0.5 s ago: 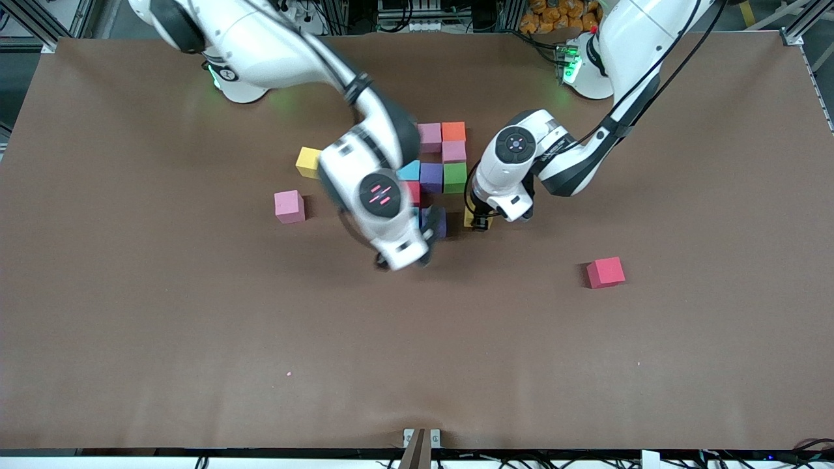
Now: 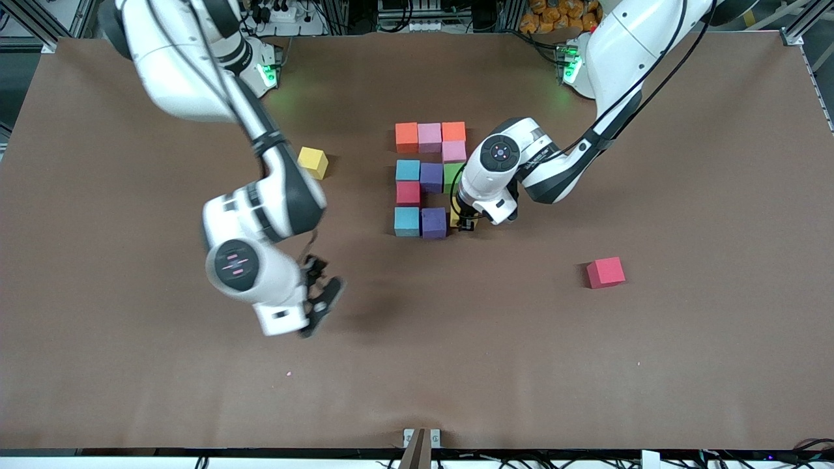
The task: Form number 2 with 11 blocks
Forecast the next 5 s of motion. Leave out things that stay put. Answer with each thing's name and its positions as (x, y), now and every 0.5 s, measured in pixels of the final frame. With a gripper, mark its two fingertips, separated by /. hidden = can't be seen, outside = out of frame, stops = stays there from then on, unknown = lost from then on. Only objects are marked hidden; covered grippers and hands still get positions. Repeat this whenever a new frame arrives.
robot's left gripper: (461, 225)/(461, 206) (462, 227)/(460, 208) (460, 231)/(458, 212) (456, 232)/(456, 214) (451, 230)/(451, 211) (454, 242)/(454, 211) (463, 248)/(462, 215) (470, 256)/(474, 221) (514, 273)/(533, 238) (570, 278)/(608, 257) (626, 252)/(675, 238)
robot's right gripper: (301, 310)/(323, 275) (253, 328)/(280, 296) (255, 330)/(283, 298) (255, 330)/(283, 298) (245, 332)/(274, 301) (186, 319)/(221, 293) (179, 278)/(222, 259) (120, 252)/(168, 238) (68, 226)/(120, 215) (33, 208)/(88, 200) (23, 198)/(80, 191)

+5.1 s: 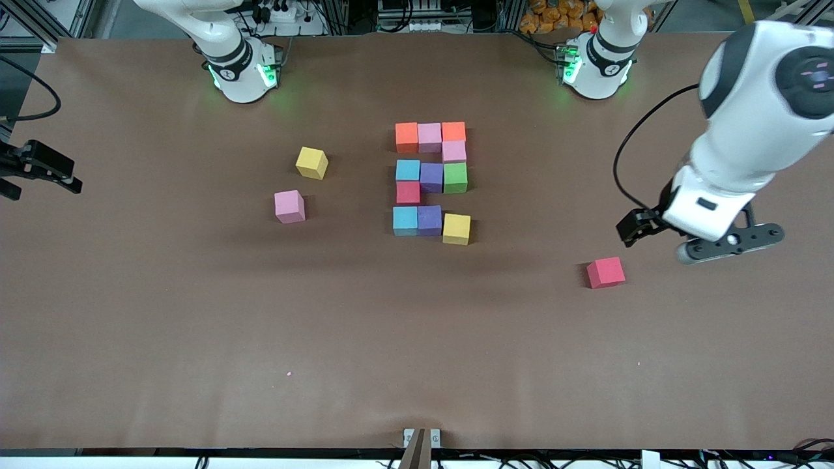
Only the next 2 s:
robot's left gripper: (627, 244)/(677, 233) (661, 218)/(715, 215) (668, 192)/(723, 190) (666, 173)/(721, 170) (662, 163)/(714, 162)

